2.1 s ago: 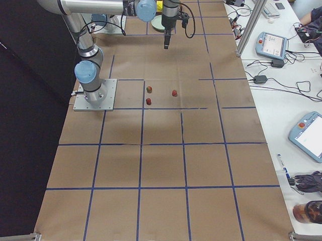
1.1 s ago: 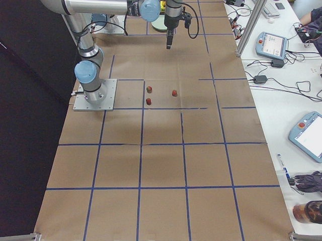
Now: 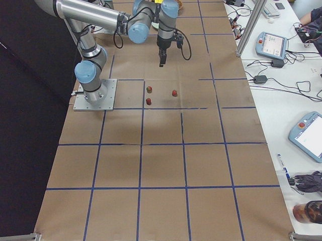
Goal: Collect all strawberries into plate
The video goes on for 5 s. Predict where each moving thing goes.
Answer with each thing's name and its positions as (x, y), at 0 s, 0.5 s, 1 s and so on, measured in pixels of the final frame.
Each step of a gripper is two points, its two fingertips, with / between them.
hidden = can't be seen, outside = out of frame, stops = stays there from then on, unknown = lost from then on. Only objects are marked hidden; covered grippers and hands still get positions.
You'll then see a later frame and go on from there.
red strawberry with green top: (149, 89) (149, 89) (149, 89) (150, 89) (150, 89) (150, 88) (156, 78) (163, 66) (169, 56) (173, 52) (175, 53)
robot's right gripper: (159, 60)/(160, 70) (152, 74)/(154, 84) (151, 81)/(153, 91) (150, 83)/(151, 93) (149, 86)/(149, 92) (150, 87)/(150, 91) (158, 81)/(158, 85) (165, 63)/(165, 66) (170, 52)/(170, 55) (174, 51)/(174, 53) (176, 47)/(175, 54)

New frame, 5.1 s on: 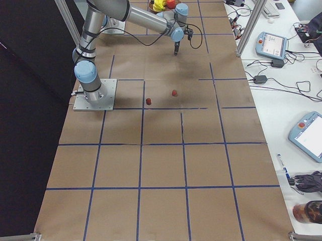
red strawberry: (175, 93) (175, 93) (175, 93) (175, 93) (175, 93) (175, 93) (175, 93) (175, 93) (176, 92) (178, 87) (179, 80)
robot's left gripper: outside/(153, 5) outside/(153, 5) outside/(153, 5) (155, 1)/(154, 7) (162, 16)/(162, 20) (172, 33)/(172, 37) (178, 44)/(179, 50) (177, 50)/(178, 56) (176, 51)/(177, 56) (176, 53)/(176, 55) (176, 45)/(176, 48)
robot's right gripper: (177, 45)/(176, 54) (177, 51)/(177, 60) (175, 72)/(175, 83) (175, 85)/(176, 95) (175, 86)/(176, 96) (174, 87)/(176, 97) (174, 88)/(175, 97) (174, 89)/(175, 96) (175, 91)/(176, 95) (178, 85)/(179, 89) (180, 82)/(180, 86)

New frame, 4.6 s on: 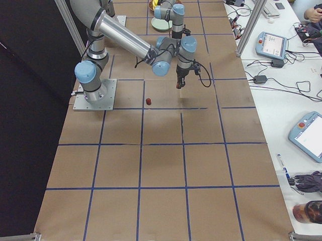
red strawberry: (179, 86) (179, 79) (178, 71) (175, 57) (176, 50) (176, 51) (176, 52) (176, 53) hidden hidden (176, 52)
robot's left gripper: (176, 52)/(176, 55) (176, 43)/(175, 46) (168, 28)/(167, 31) (163, 22)/(162, 24) (164, 21)/(162, 24) (165, 19)/(162, 25) (166, 21)/(163, 27) (169, 28)/(168, 34) (176, 40)/(178, 47) (176, 47)/(180, 53) (175, 49)/(179, 55)
robot's right gripper: (179, 85)/(179, 88) (180, 81)/(180, 85) (178, 69)/(179, 72) (175, 54)/(175, 57) (176, 49)/(176, 52) (176, 51)/(175, 54) (179, 44)/(178, 52) (178, 47)/(178, 56) (167, 67)/(167, 78) (157, 81)/(157, 92) (153, 90)/(153, 101)

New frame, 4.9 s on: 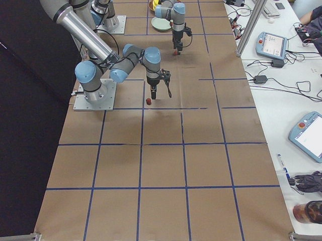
red strawberry: (176, 53) (176, 49) (176, 46) (172, 39) (165, 31) (157, 23) hidden hidden hidden hidden hidden
dark red strawberry: (148, 101) (148, 101) (148, 101) (152, 98) (157, 92) (163, 87) (167, 76) (170, 64) (174, 52) stops
robot's left gripper: (175, 49)/(179, 54) (175, 51)/(178, 55) (177, 50)/(178, 52) (174, 32)/(174, 34) (164, 20)/(163, 23) (161, 21)/(159, 24) (162, 19)/(158, 25) (164, 21)/(161, 26) (166, 22)/(164, 27) (167, 25)/(166, 30) (168, 34)/(167, 39)
robot's right gripper: (154, 87)/(154, 98) (152, 93)/(152, 103) (151, 96)/(151, 104) (149, 98)/(149, 103) (151, 98)/(151, 102) (162, 90)/(162, 93) (173, 67)/(174, 71) (175, 51)/(175, 54) (175, 51)/(175, 54) (177, 45)/(176, 53) (180, 43)/(179, 53)

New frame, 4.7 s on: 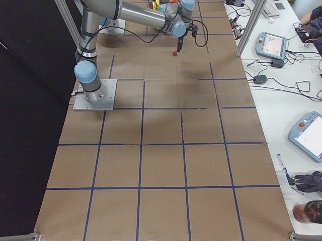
dark red strawberry: (175, 53) (175, 53) (175, 53) (175, 53) (173, 50) (168, 38) (164, 26) stops
robot's left gripper: (166, 28)/(165, 33) (172, 40)/(170, 45) (176, 50)/(173, 56) (176, 51)/(173, 56) (176, 52)/(175, 54) (175, 39)/(173, 42) (164, 25)/(163, 27) (159, 21)/(157, 23) (160, 18)/(157, 21) (163, 13)/(159, 19) (161, 9)/(159, 15)
robot's right gripper: (179, 43)/(178, 52) (179, 43)/(178, 53) (173, 36)/(172, 47) (167, 37)/(167, 47) (168, 37)/(168, 47) stops

